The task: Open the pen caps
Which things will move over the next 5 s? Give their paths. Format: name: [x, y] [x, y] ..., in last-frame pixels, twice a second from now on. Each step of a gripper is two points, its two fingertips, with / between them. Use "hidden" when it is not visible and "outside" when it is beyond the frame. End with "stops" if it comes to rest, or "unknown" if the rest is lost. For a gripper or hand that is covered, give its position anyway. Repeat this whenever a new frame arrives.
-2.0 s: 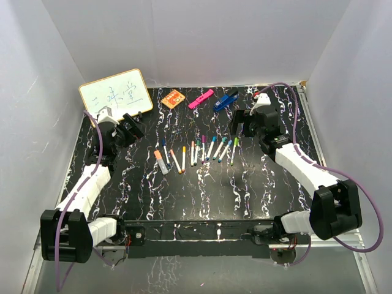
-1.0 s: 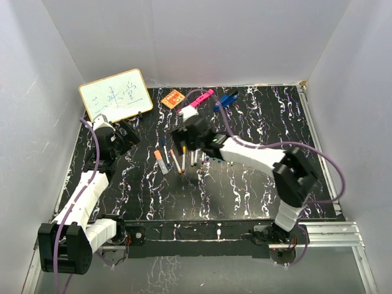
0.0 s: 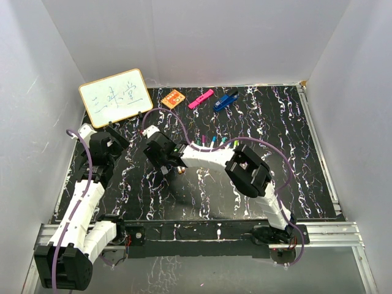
grey highlighter body: [162, 164] [162, 164] [162, 164] hidden [174, 139] [179, 141] stops
orange highlighter cap: hidden hidden hidden hidden [171, 131] [175, 133] [179, 135] stops
robot's left gripper: [107, 154]/[122, 138] [105, 155]/[120, 138] [104, 154]/[120, 138] [114, 148]/[130, 133] [142, 133]/[154, 124] [158, 129]/[165, 123] [173, 132]/[181, 128] [176, 134]/[184, 130] [178, 132]/[183, 129] [180, 130]/[184, 128] [182, 130]/[184, 129]
robot's right gripper: [156, 163]/[166, 155] [157, 167]/[165, 160] [159, 166]/[163, 163] [167, 163]/[171, 160] [177, 142]/[182, 140] [179, 144]/[184, 142] stops

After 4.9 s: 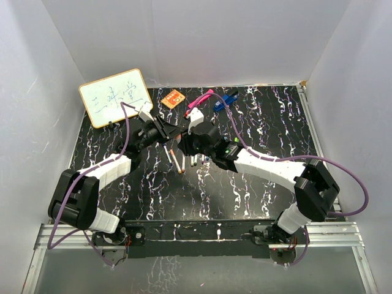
grey highlighter body: [181, 142] [181, 142] [182, 140] [189, 137] [217, 141] [245, 130] [251, 128] stops
orange highlighter cap: [178, 135] hidden hidden [187, 130] [166, 125] [149, 135] [151, 132] stops
robot's left gripper: [182, 130]/[184, 129] [184, 131]/[186, 130] [184, 132]/[186, 131] [187, 123]/[190, 121] [161, 112]/[163, 110] [149, 134]/[152, 132] [151, 132]/[154, 130] [150, 129]/[153, 128] [147, 130]/[155, 127] [133, 117]/[147, 110] [138, 134]/[151, 126]
robot's right gripper: [179, 144]/[184, 142] [176, 145]/[189, 140] [180, 146]/[185, 143] [185, 140]/[190, 138] [210, 151]/[215, 150] [241, 126]/[247, 126] [250, 124]/[255, 125] [249, 126]/[254, 126] [247, 125]/[252, 125] [246, 124]/[251, 124] [241, 124]/[256, 125]

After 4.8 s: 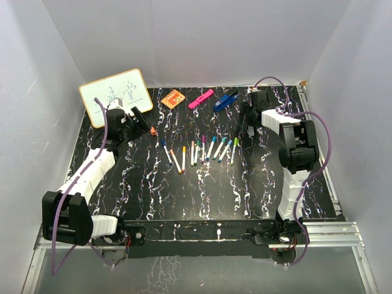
white pen with blue tip: [167, 154] [167, 154] [167, 154] [167, 154] [167, 154] hidden hidden [170, 156] [174, 138] [176, 140] [176, 141]
dark blue pen cap: [164, 143] hidden hidden hidden hidden hidden hidden [164, 146] [166, 127] [171, 130] [170, 131]
robot's left gripper: [137, 131]/[150, 123] [141, 142]/[155, 134] [136, 147]/[148, 136] [123, 152]/[134, 138] [122, 154]/[134, 140] [122, 154]/[133, 140] [120, 155]/[132, 141] [130, 152]/[144, 139] [152, 139]/[163, 130] [160, 129]/[170, 123] [165, 132]/[175, 126]
robot's right gripper: [241, 123]/[256, 125] [231, 120]/[248, 121] [177, 143]/[190, 137] [166, 154]/[173, 150] [164, 157]/[170, 153] [164, 158]/[169, 154] [164, 157]/[167, 155] [172, 158]/[174, 157] [175, 142]/[178, 141] stops

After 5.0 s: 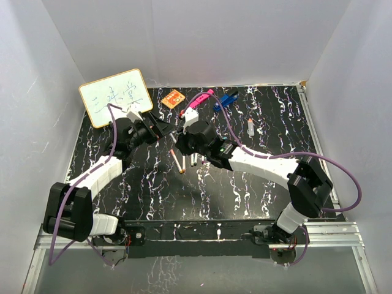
white pen with blue tip: [176, 142] [174, 142] [174, 142] [174, 141] hidden hidden hidden [240, 124] [246, 124] stops
dark blue pen cap: [170, 131] hidden [168, 132] hidden hidden hidden hidden hidden hidden hidden [141, 138]
robot's left gripper: [165, 132]/[175, 126] [169, 131]/[176, 127] [171, 129]/[173, 127] [173, 127]/[174, 127] [178, 131]/[179, 130] [178, 132]/[179, 131] [153, 106]/[155, 105] [147, 126]/[149, 125] [142, 139]/[144, 138] [140, 141]/[141, 140] [140, 137]/[142, 136]
robot's right gripper: [176, 144]/[179, 143] [175, 145]/[177, 144] [175, 146]/[178, 145] [171, 148]/[182, 142] [173, 148]/[181, 143] [176, 146]/[179, 145] [194, 166]/[196, 165] [236, 119]/[239, 119] [252, 116]/[255, 116] [248, 122]/[250, 122] [244, 122]/[246, 122]

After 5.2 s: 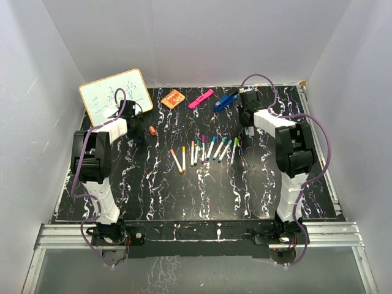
white pen with peach tip: [176, 162] [176, 162] [176, 162] [176, 162] [176, 162] [176, 162] [176, 162] [176, 162] [175, 159] [177, 140] [179, 136]
peach pen cap: [172, 153] [172, 153] [172, 153] [172, 153] [172, 153] hidden hidden hidden hidden [171, 130] [172, 125]
robot's left gripper: [139, 137]/[142, 136] [135, 133]/[142, 130] [126, 117]/[137, 111] [134, 128]/[145, 122] [131, 131]/[146, 120] [113, 129]/[129, 116] [112, 132]/[128, 118] [112, 132]/[128, 118] [119, 131]/[135, 118] [145, 137]/[154, 126] [161, 129]/[170, 120]
robot's right gripper: [244, 124]/[247, 124] [244, 127]/[246, 126] [242, 127]/[247, 126] [234, 123]/[246, 121] [178, 138]/[193, 130] [169, 168]/[181, 159] [168, 168]/[178, 160] [170, 167]/[176, 162] [173, 164]/[175, 163] [177, 141]/[180, 140] [179, 139]/[181, 138]

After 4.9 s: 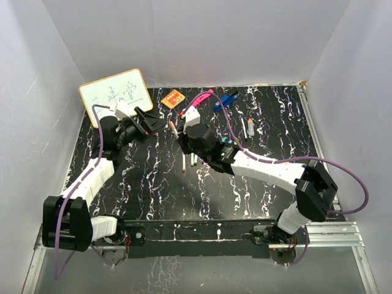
white pen with peach tip: [178, 136] [180, 138] [179, 139] [178, 140] [178, 141] [179, 140] hidden hidden hidden hidden [239, 135]
robot's left gripper: [158, 129]/[166, 120] [171, 133]/[180, 125] [174, 130]/[181, 125] [176, 129]/[180, 126] [177, 128]/[179, 127] [179, 128]/[180, 127] [184, 131]/[185, 130] [184, 129]/[185, 128] [158, 116]/[159, 115] [152, 135]/[153, 134] [152, 141]/[154, 140]
robot's right gripper: [179, 139]/[181, 138] [179, 139]/[182, 138] [178, 141]/[180, 140] [178, 142]/[180, 140] [178, 143]/[181, 142] [173, 148]/[188, 139] [177, 145]/[184, 141] [181, 143]/[184, 141] [202, 158]/[205, 157] [227, 132]/[230, 132] [240, 128]/[243, 128]

